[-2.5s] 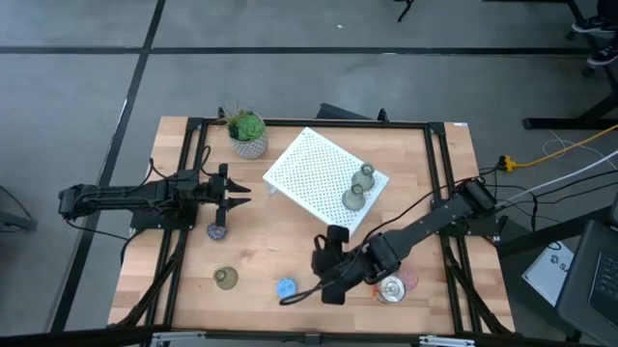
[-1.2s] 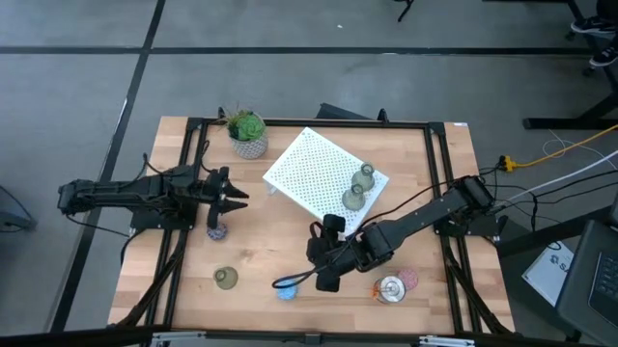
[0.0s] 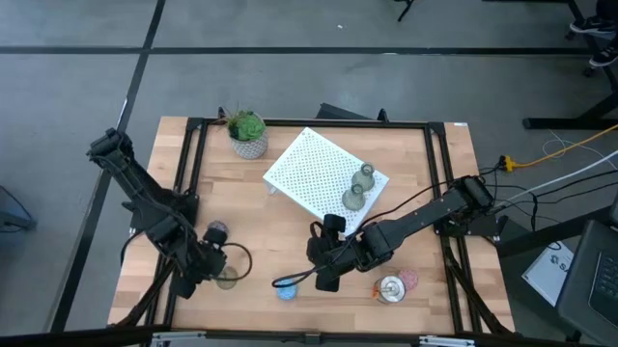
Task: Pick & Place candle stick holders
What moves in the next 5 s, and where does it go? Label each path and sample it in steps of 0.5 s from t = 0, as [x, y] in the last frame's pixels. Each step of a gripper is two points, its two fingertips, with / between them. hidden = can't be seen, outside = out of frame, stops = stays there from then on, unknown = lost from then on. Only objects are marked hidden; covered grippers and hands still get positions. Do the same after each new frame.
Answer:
green glass candlestick holder: [226, 278] [226, 278] [226, 278] [225, 277] [236, 269] [259, 254] [282, 221] [291, 194] [293, 185] [295, 181] [296, 178]
robot's left gripper: [216, 270]/[210, 280] [217, 278]/[210, 287] [219, 278]/[217, 281] [219, 275]/[219, 276] [230, 264]/[229, 266] [250, 248]/[250, 249] [272, 209]/[272, 210] [284, 183]/[283, 184] [284, 178]/[283, 179] [289, 174]/[288, 175] [291, 174]/[290, 176]
robot's right gripper: [312, 259]/[314, 244] [312, 258]/[314, 244] [311, 257]/[313, 242] [311, 257]/[313, 242] [319, 264]/[320, 249] [320, 271]/[321, 256] [313, 273]/[315, 258] [310, 271]/[312, 255] [326, 258]/[325, 240] [350, 185]/[353, 167] [356, 151]/[359, 134]

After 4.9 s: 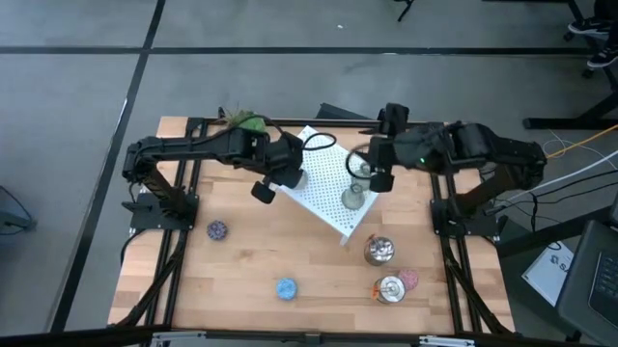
green glass candlestick holder: [296, 178] [296, 178] [296, 177] [296, 176] [296, 176] [296, 176] [298, 176] [304, 190] [327, 209] [339, 214] [341, 212]
robot's left gripper: [291, 173]/[290, 175] [296, 173]/[294, 176] [293, 156]/[291, 168] [282, 167]/[283, 182] [290, 168]/[293, 184] [298, 164]/[301, 180] [303, 167]/[304, 176] [309, 177]/[309, 186] [336, 204]/[335, 214] [348, 207]/[348, 217] [349, 202]/[349, 211]
robot's right gripper: [356, 151]/[360, 134] [354, 145]/[358, 129] [352, 154]/[355, 137] [358, 159]/[359, 143] [364, 166]/[364, 150] [349, 162]/[350, 145] [346, 163]/[347, 146] [361, 195]/[359, 177] [366, 210]/[363, 193] [367, 225]/[363, 208] [365, 224]/[362, 206]

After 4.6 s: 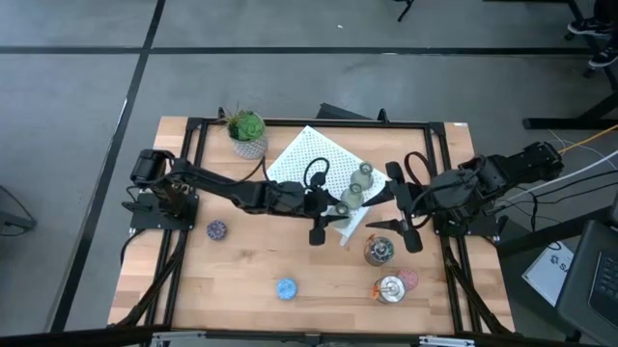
robot's left gripper: [349, 206]/[349, 215] [349, 202]/[349, 211] [349, 201]/[349, 213] [349, 197]/[350, 215] [323, 190]/[323, 210] [275, 192]/[277, 211] [263, 208]/[264, 226] [264, 208]/[265, 227] [264, 208]/[265, 226] [264, 206]/[265, 224] [264, 202]/[266, 221]
robot's right gripper: [366, 225]/[363, 208] [365, 224]/[362, 206] [365, 224]/[362, 206] [366, 224]/[362, 206] [368, 226]/[364, 209] [373, 243]/[369, 226] [390, 258]/[385, 242] [394, 271]/[387, 256] [387, 264]/[381, 248] [398, 249]/[390, 234] [399, 213]/[396, 198]

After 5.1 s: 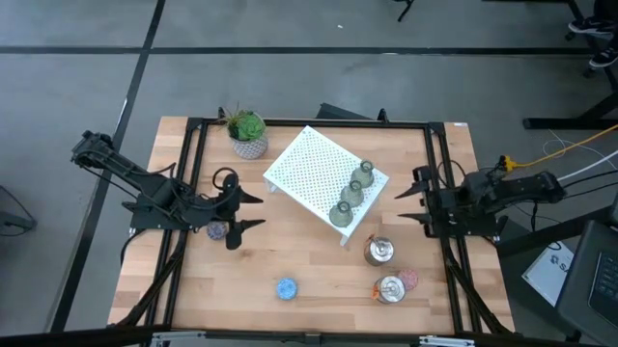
robot's left gripper: [264, 202]/[266, 220] [263, 201]/[265, 219] [265, 205]/[265, 223] [248, 212]/[247, 227] [229, 212]/[232, 229] [216, 211]/[223, 228] [211, 220]/[221, 235] stops
robot's right gripper: [398, 214]/[395, 199] [395, 215]/[393, 200] [396, 224]/[392, 210] stops

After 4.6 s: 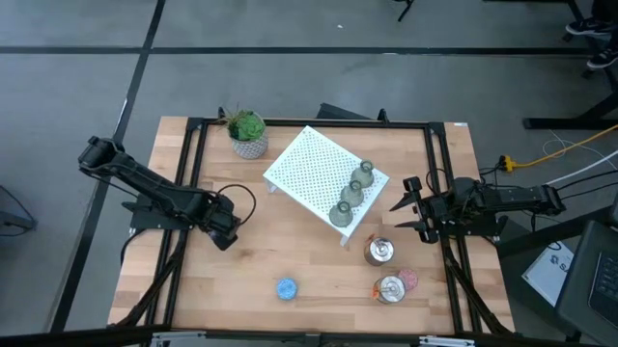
purple patterned candle tin: hidden hidden hidden hidden hidden hidden hidden hidden [269, 223] [286, 191] [308, 164]
robot's left gripper: [211, 223]/[223, 236] [210, 224]/[221, 238] [220, 227]/[232, 240] [223, 228]/[236, 240] [237, 229]/[247, 242] [246, 235]/[256, 248] [246, 239]/[257, 251] [255, 235]/[264, 248] [268, 217]/[276, 233] [286, 184]/[291, 201] [309, 158]/[312, 175]

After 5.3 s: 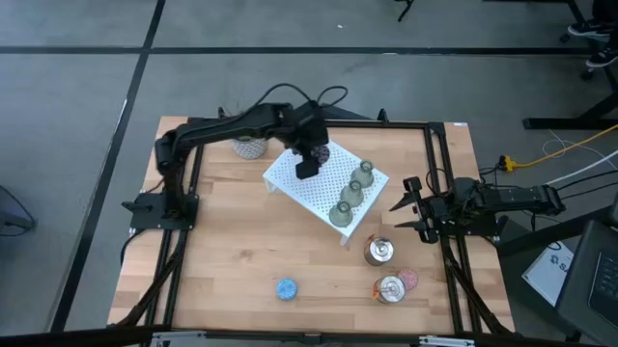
purple patterned candle tin: [319, 154] [334, 157] [336, 166] stops
robot's left gripper: [318, 149]/[320, 166] [333, 152]/[334, 169] [335, 158]/[336, 177] [334, 156]/[335, 174] [333, 155]/[335, 174] [333, 154]/[335, 174] [308, 167]/[310, 188] [290, 187]/[292, 210] [293, 212]/[292, 237] [296, 247]/[293, 273] [295, 278]/[287, 303]

